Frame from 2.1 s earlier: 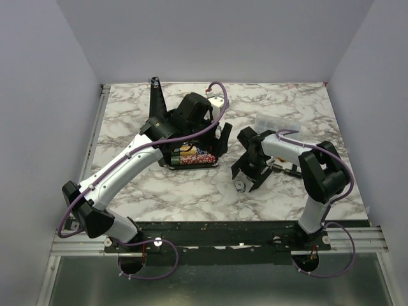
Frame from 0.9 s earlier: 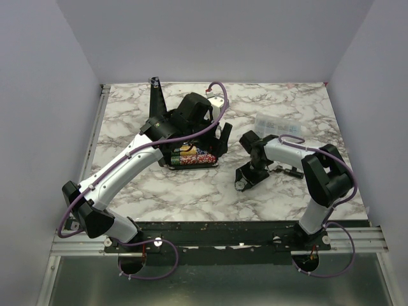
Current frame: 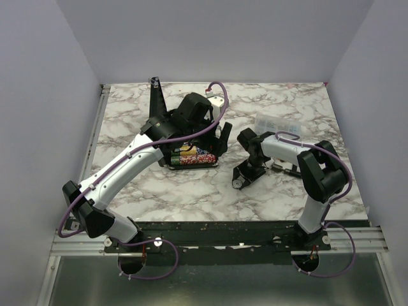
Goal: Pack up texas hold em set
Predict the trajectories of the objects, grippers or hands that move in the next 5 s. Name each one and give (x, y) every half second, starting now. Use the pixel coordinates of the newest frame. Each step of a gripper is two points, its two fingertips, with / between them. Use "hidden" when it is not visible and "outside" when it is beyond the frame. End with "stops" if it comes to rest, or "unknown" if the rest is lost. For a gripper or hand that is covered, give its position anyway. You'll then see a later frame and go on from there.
white poker chip: (237, 184) (236, 180) (235, 175) (234, 170) (234, 168) (233, 166) (233, 165) hidden hidden hidden hidden
robot's left gripper: (207, 138)/(227, 149) (202, 151)/(221, 159) (206, 175)/(221, 178) (222, 172)/(230, 171) (226, 171)/(232, 169) (231, 167)/(234, 166) (230, 168)/(230, 168) (218, 148)/(218, 148) (209, 149)/(209, 149) (210, 148)/(210, 148) (206, 149)/(207, 149)
robot's right gripper: (235, 182)/(241, 189) (233, 177)/(239, 184) (233, 172)/(238, 179) (231, 166)/(236, 174) (229, 164)/(235, 171) (228, 164)/(234, 171) (225, 158)/(240, 174) (254, 141)/(271, 155) (258, 150)/(276, 161) (257, 150)/(275, 162) (255, 153)/(273, 164)

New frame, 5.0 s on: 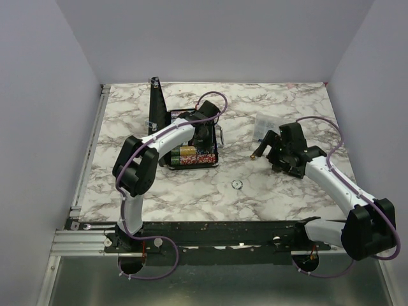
white poker chip: (237, 184) (237, 184) (237, 184) (237, 184) (237, 184) (237, 183) (237, 181) (233, 173) (231, 166) (231, 164) (231, 162)
robot's left gripper: (206, 149)/(207, 149) (203, 148)/(209, 148) (204, 140)/(220, 140) (204, 148)/(218, 151) (208, 149)/(221, 152) (208, 155)/(221, 157) (207, 171)/(220, 170) (218, 176)/(228, 173) (225, 173)/(231, 170) (228, 168)/(233, 166) (229, 165)/(232, 164)
robot's right gripper: (255, 153)/(273, 164) (246, 157)/(263, 166) (233, 176)/(249, 188) (232, 182)/(246, 192) (233, 183)/(241, 189) (234, 183)/(240, 189) (234, 180)/(241, 185) (230, 172)/(236, 178) (227, 164)/(232, 171) stops

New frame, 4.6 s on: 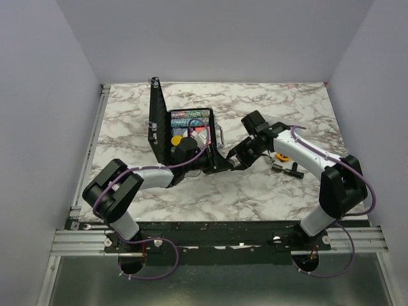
robot's left gripper: (229, 167)/(233, 166) (230, 165)/(232, 164) (230, 163)/(230, 163) (216, 147)/(216, 147) (206, 147)/(206, 147) (205, 148)/(208, 148) (203, 147)/(211, 147) (186, 122)/(204, 122) (133, 111)/(158, 106) (145, 115)/(164, 111) (168, 110)/(176, 110)
robot's right gripper: (226, 162)/(231, 169) (226, 162)/(231, 169) (226, 157)/(234, 168) (253, 146)/(270, 158) (258, 150)/(277, 157) (258, 151)/(276, 157) (256, 153)/(275, 159) (253, 153)/(270, 158) (248, 154)/(264, 159) (248, 157)/(264, 162) (248, 158)/(263, 163)

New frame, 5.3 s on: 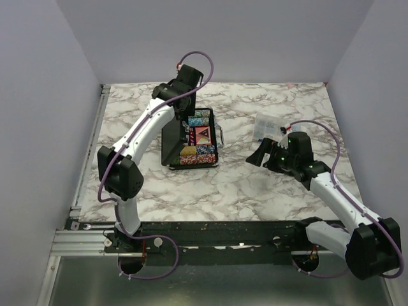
robot's left gripper: (181, 112)/(188, 113) (198, 122)/(210, 123) (206, 125)/(217, 126) (205, 146)/(207, 147) (204, 147)/(205, 147) (204, 147)/(205, 147) (204, 147)/(205, 147) (204, 147)/(205, 147) (204, 146)/(205, 146) (206, 126)/(209, 126) (209, 130)/(212, 129)
robot's right gripper: (247, 159)/(263, 164) (245, 159)/(260, 164) (238, 159)/(251, 165) (222, 155)/(226, 157) (223, 151)/(225, 152) (225, 152)/(228, 153) (223, 154)/(227, 155) (221, 156)/(227, 158) (222, 142)/(231, 145) (216, 117)/(224, 121) (218, 111)/(223, 113)

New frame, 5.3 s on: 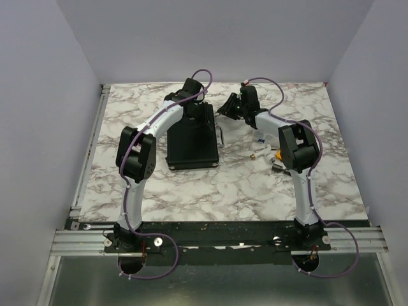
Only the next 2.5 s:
robot's left gripper: (209, 129)/(211, 129) (208, 129)/(210, 129) (207, 130)/(210, 130) (201, 135)/(210, 134) (189, 124)/(207, 128) (135, 115)/(161, 125)
robot's right gripper: (219, 112)/(222, 114) (221, 118)/(225, 120) (220, 117)/(226, 120) (225, 126)/(237, 130) (257, 120)/(277, 125) (318, 125)/(341, 131)

